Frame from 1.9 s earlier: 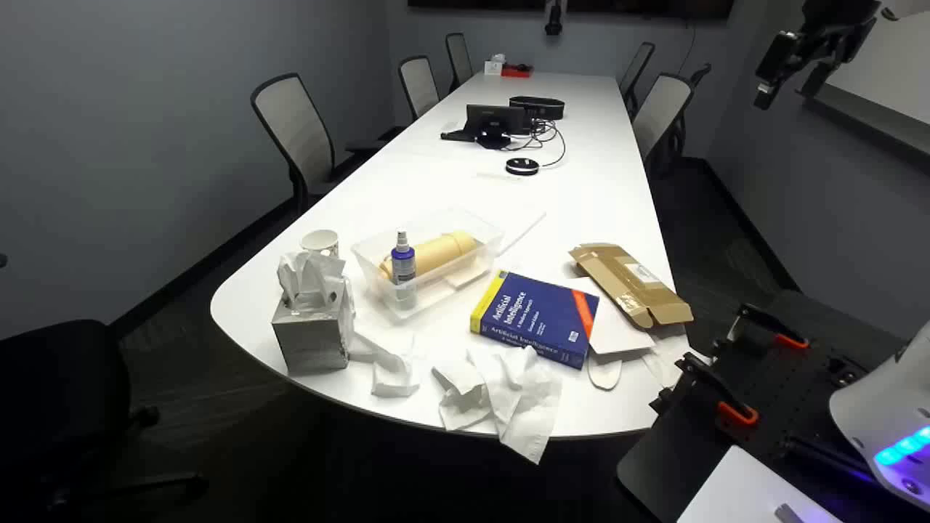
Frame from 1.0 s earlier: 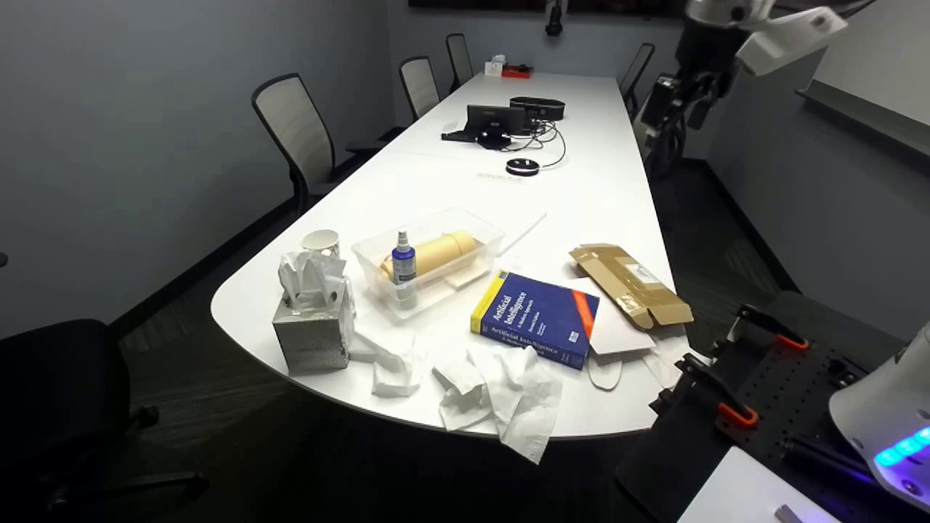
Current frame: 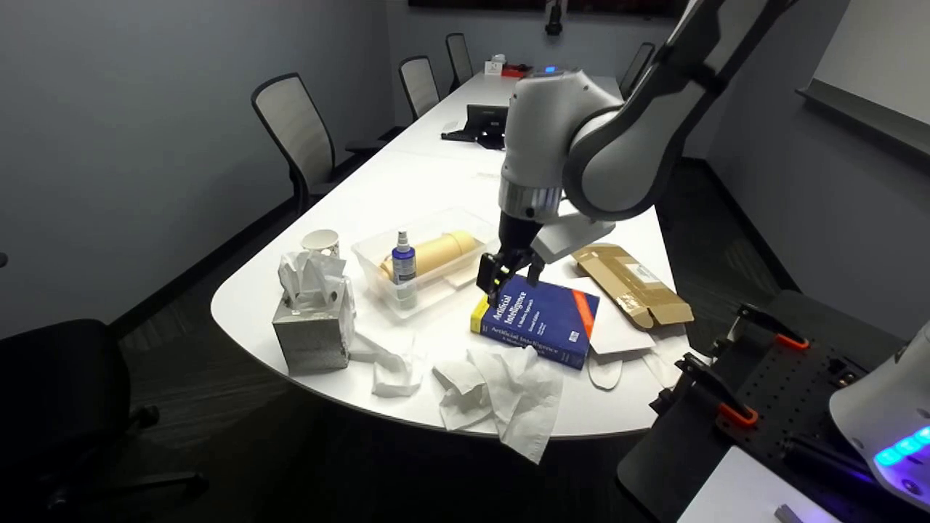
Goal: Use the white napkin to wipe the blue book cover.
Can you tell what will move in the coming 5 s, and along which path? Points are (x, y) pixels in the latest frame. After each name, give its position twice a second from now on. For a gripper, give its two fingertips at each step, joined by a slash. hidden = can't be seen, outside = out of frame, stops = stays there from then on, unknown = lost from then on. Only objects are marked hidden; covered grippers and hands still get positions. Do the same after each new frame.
white napkin: (506, 395) (506, 395) (504, 394) (503, 393) (494, 360) (514, 312) (521, 299) (517, 302) (512, 306) (525, 305) (566, 324)
gripper: (529, 283)/(494, 303) (504, 346)/(471, 368) (506, 371)/(483, 388) (492, 376)/(487, 380) (487, 345)/(482, 347) (509, 287)/(503, 288) (528, 289)/(523, 291) (508, 297)/(503, 299) (499, 293)/(494, 295) (513, 293)/(508, 295) (551, 307)/(546, 309)

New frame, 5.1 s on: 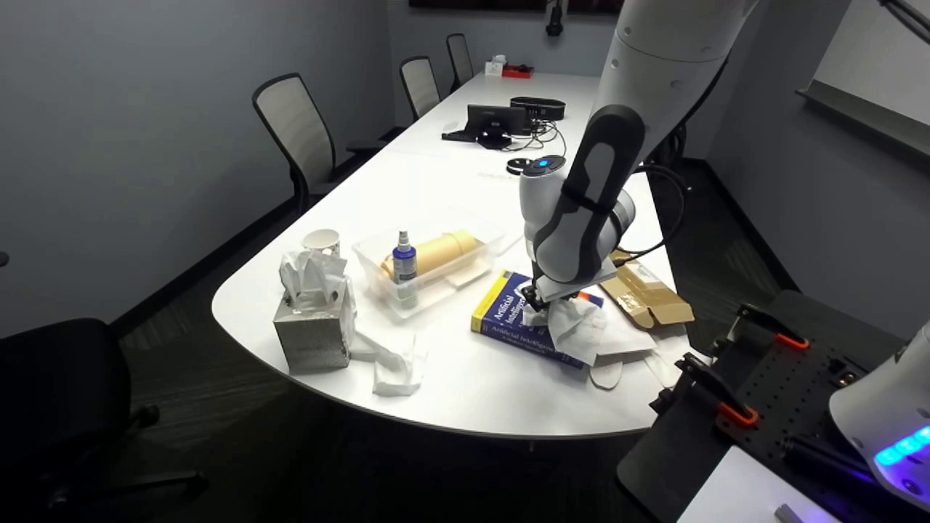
white napkin: (571, 327) (590, 337) (582, 335) (548, 319) (539, 317) (549, 322) (559, 327) (595, 341) (597, 336) (566, 325) (516, 324)
gripper: (557, 310)/(552, 312) (584, 320)/(578, 322) (574, 317)/(568, 319) (538, 305)/(533, 307) (518, 301)/(513, 304) (522, 302)/(517, 304) (551, 312)/(545, 314) (591, 324)/(584, 325) (595, 322)/(589, 324) (561, 302)/(555, 304) (510, 302)/(504, 304)

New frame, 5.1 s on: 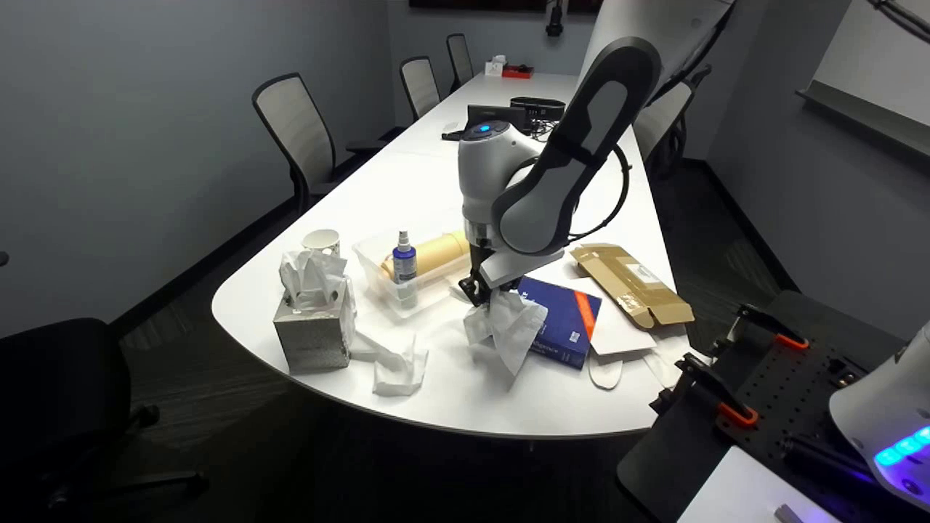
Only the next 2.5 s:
white napkin: (503, 324) (492, 358) (489, 379) (487, 391) stops
gripper: (497, 306)/(491, 308) (477, 340)/(472, 343) (482, 353)/(474, 360) (477, 343)/(450, 365) (475, 316)/(441, 339) (505, 265)/(470, 282)

